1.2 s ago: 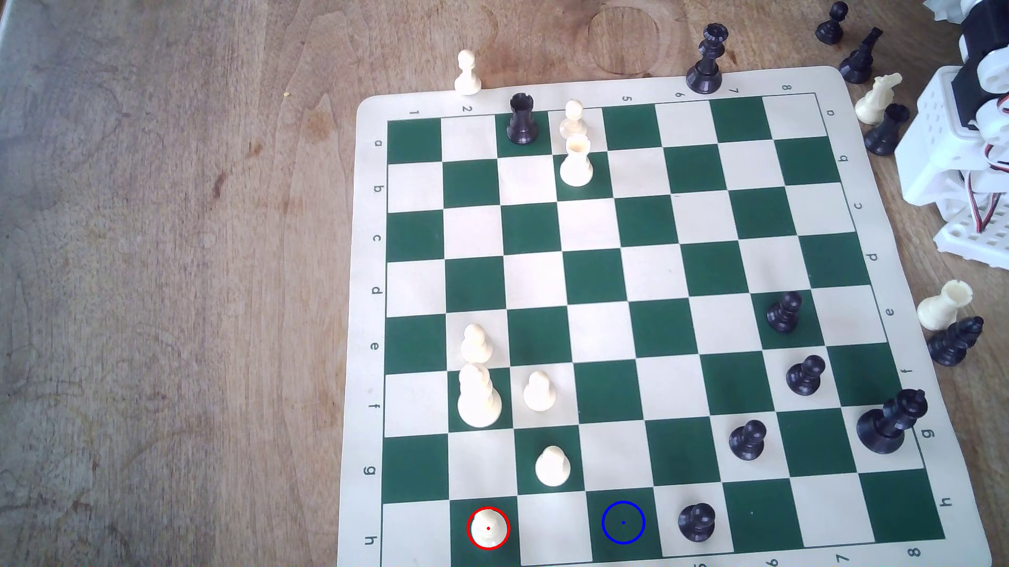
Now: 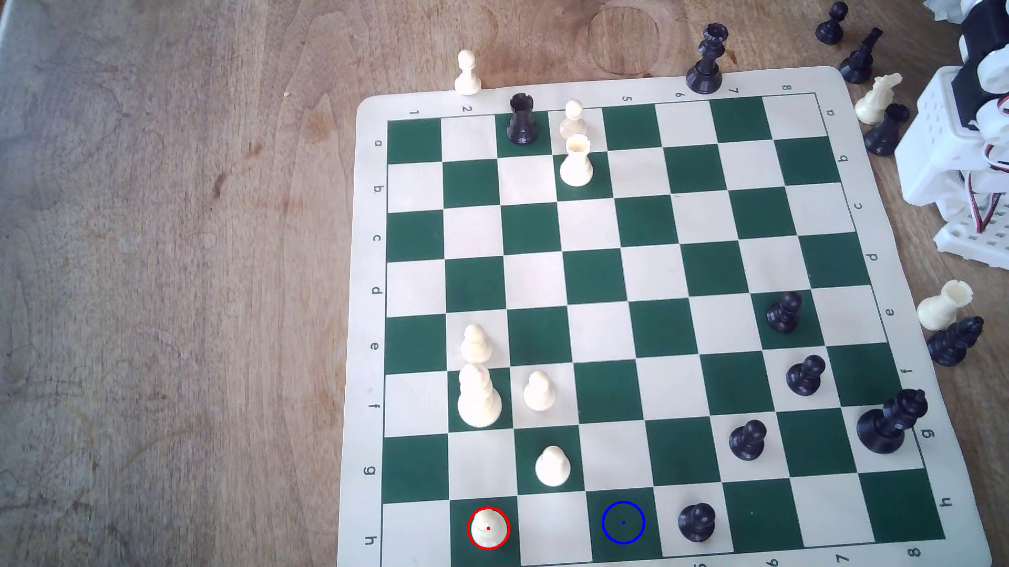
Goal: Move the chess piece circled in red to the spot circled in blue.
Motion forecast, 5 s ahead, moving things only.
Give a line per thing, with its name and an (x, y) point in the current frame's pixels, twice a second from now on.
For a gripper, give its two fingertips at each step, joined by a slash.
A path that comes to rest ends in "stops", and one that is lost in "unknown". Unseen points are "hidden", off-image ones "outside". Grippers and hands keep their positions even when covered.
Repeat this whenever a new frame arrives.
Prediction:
gripper: outside outside (737, 228)/(736, 228) (667, 379)/(666, 379) (497, 465)/(496, 465) (498, 520)/(483, 496) (502, 557)/(484, 527) (488, 552)/(469, 521) (475, 522)/(459, 492) (494, 541)/(478, 515) (496, 539)/(490, 529)

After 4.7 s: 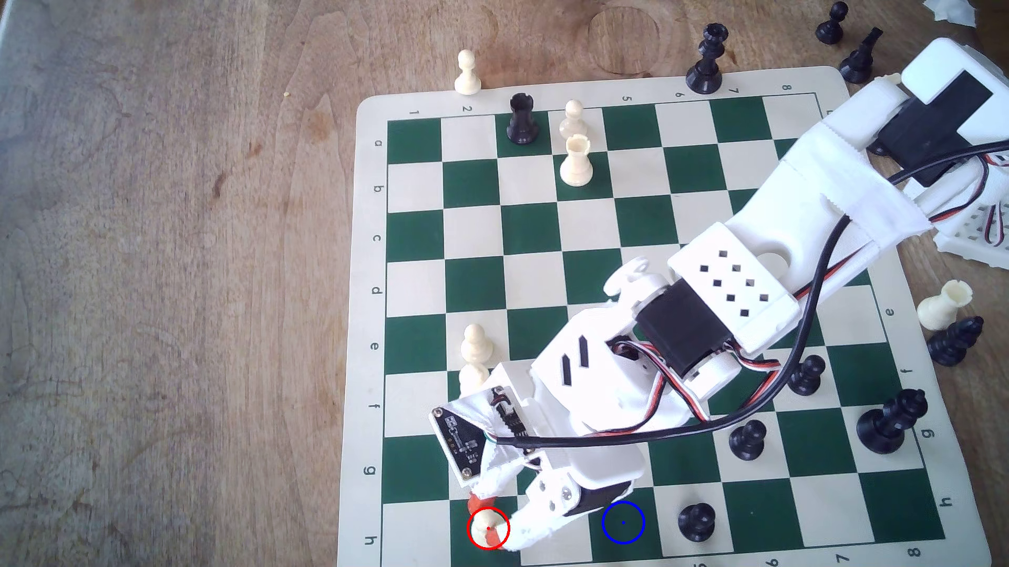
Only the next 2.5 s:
white pawn: (489, 526) (482, 528) (555, 524) (632, 535) (634, 530) (624, 523)
gripper: (495, 540)/(487, 525) (490, 541)/(484, 530) (558, 535)/(550, 524) (661, 547)/(653, 537) (647, 546)/(638, 536) (636, 538)/(628, 528)

